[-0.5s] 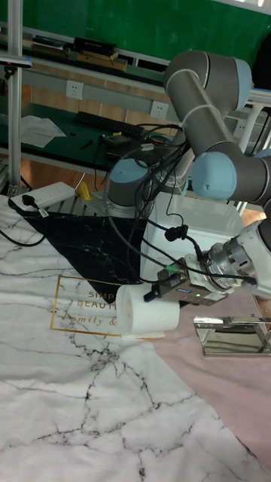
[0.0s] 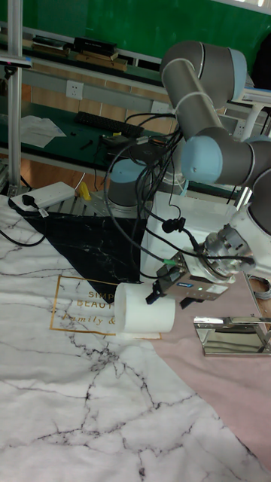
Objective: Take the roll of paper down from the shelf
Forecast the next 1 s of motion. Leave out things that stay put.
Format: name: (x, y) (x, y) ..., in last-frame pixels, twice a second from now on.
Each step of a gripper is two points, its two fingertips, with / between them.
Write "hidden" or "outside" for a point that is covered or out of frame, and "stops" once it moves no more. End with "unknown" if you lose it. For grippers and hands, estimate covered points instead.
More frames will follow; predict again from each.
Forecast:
robot gripper: (149, 302)/(182, 306) (157, 313)/(196, 317) (166, 325)/(209, 329)

